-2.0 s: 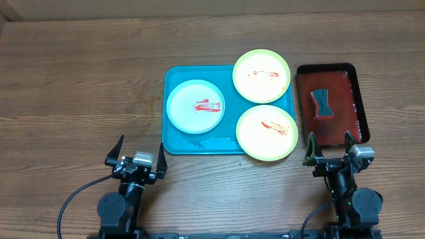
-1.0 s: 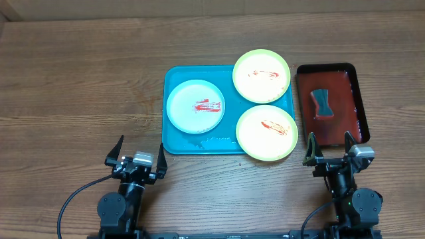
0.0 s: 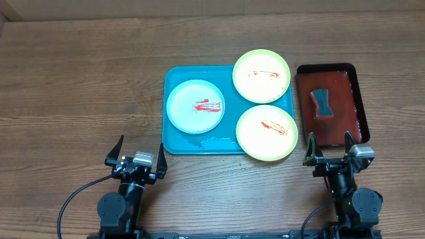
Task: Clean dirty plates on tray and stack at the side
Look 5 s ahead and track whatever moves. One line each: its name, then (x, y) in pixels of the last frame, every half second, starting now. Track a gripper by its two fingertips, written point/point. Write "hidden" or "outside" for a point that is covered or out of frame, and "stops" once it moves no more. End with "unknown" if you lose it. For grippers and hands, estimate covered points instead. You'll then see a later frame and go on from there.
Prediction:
robot's left gripper: (124, 137)/(160, 144) (124, 137)/(160, 144) (129, 137)/(165, 145) (125, 115)/(164, 127) (130, 92)/(165, 99) (143, 94)/(174, 94) (147, 102)/(165, 98) (162, 113)/(170, 112) (166, 108)/(173, 107) (171, 110)/(176, 109) (173, 109)/(174, 109)
robot's right gripper: (311, 134)/(345, 133) (311, 134)/(345, 133) (312, 135)/(345, 134) (323, 115)/(360, 117) (321, 87)/(360, 93) (314, 85)/(352, 89) (338, 90)/(373, 97) (335, 92)/(370, 99) (335, 92)/(370, 99) (335, 91)/(370, 99) (338, 92)/(367, 97)

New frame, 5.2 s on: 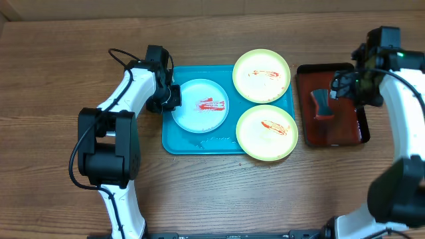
red and green sponge: (322, 104) (322, 104) (323, 106) (323, 107) (324, 105) (325, 105) (328, 101) (330, 91) (327, 87) (324, 84) (324, 84)
robot's right gripper: (332, 95)/(360, 99) (317, 113)/(341, 116) (322, 115)/(332, 116) (327, 118)/(327, 118) (316, 105)/(337, 106) (314, 100)/(327, 99) (320, 100)/(321, 100) (328, 83)/(334, 85) (321, 85)/(341, 91) (323, 77)/(340, 80) (321, 87)/(324, 88)

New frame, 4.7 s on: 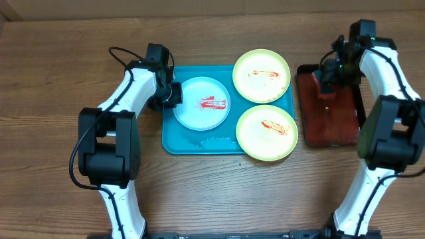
red and green sponge: (324, 84) (324, 86) (328, 92) (336, 84) (318, 80) (299, 75) (278, 74) (249, 86) (225, 96) (221, 98) (214, 102)
robot's right gripper: (321, 83)/(334, 84) (321, 90)/(322, 90) (328, 95)/(328, 95) (343, 86)/(343, 86) (355, 84)/(355, 85) (343, 99)/(343, 99) (263, 74)/(263, 74) (227, 86)/(227, 86) (224, 101)/(224, 101) (222, 104)/(222, 104) (211, 102)/(211, 102)

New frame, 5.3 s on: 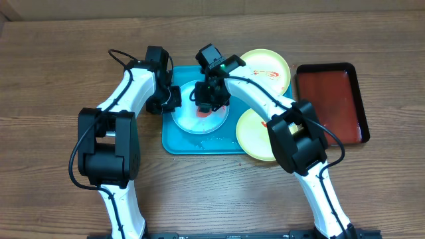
red and green sponge: (205, 104) (211, 103) (216, 102) (211, 106) (209, 107) (210, 103) (206, 115) (224, 105) (217, 100) (213, 117) (207, 114)
robot's right gripper: (202, 108)/(202, 108) (213, 110)/(213, 110) (220, 102)/(220, 102) (207, 107)/(207, 107) (215, 116)/(215, 116) (210, 101)/(210, 101) (205, 123)/(205, 123) (230, 104)/(230, 104) (208, 95)/(208, 95) (215, 120)/(215, 120) (218, 101)/(218, 101)

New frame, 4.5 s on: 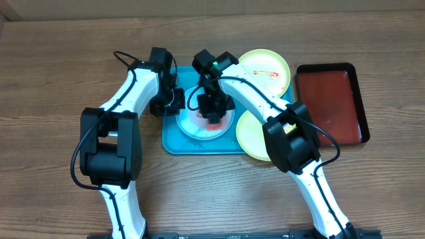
light blue plate: (205, 113) (205, 113) (205, 113) (206, 112) (206, 112) (206, 111) (203, 108) (189, 99) (187, 88) (187, 75) (192, 77)
red and green sponge: (213, 117) (207, 114) (207, 119) (219, 103) (220, 102) (225, 101) (248, 80) (269, 71) (287, 65) (292, 64) (293, 64)
robot's left gripper: (177, 113)/(177, 113) (177, 113)/(177, 113) (177, 113)/(177, 113) (178, 113)/(178, 113) (178, 113)/(178, 113) (178, 114)/(178, 114) (176, 113)/(176, 113) (160, 98)/(160, 98) (159, 87)/(159, 87) (169, 75)/(169, 75) (173, 71)/(173, 71)
robot's right gripper: (215, 120)/(215, 120) (218, 101)/(218, 101) (204, 127)/(204, 127) (227, 102)/(227, 102) (200, 112)/(200, 112) (229, 100)/(229, 100) (248, 82)/(248, 82) (271, 73)/(271, 73) (291, 65)/(292, 65) stops

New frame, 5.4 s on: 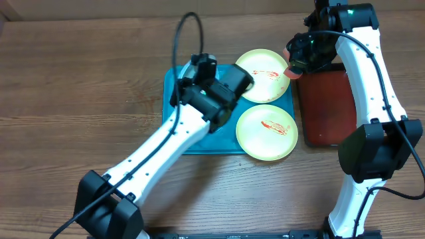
light blue plate: (198, 81) (163, 95) (107, 108) (115, 116) stops
yellow plate: (262, 76) (262, 76) (262, 76) (262, 76) (262, 76) (262, 76) (262, 76) (264, 77) (250, 81) (221, 93) (214, 100)
red and green sponge: (293, 64) (293, 64) (293, 64) (293, 64) (293, 64) (293, 64) (293, 64) (293, 64) (291, 63) (273, 64) (251, 69)
robot's left gripper: (175, 86)/(175, 86) (129, 98)/(129, 98) (83, 130)/(83, 130) (93, 139)/(98, 132) (85, 123)/(105, 107) (178, 61)/(206, 56) (225, 70)/(248, 67) (234, 80)/(240, 79) (227, 81)/(227, 81) (190, 101)/(190, 101) (187, 108)/(187, 108)
robot's right gripper: (294, 66)/(294, 66) (294, 67)/(294, 67) (294, 67)/(294, 67) (294, 67)/(294, 67) (294, 67)/(294, 67) (294, 66)/(294, 66) (294, 66)/(294, 66) (294, 67)/(294, 67) (294, 66)/(294, 66) (270, 63)/(270, 63) (240, 76)/(240, 76)

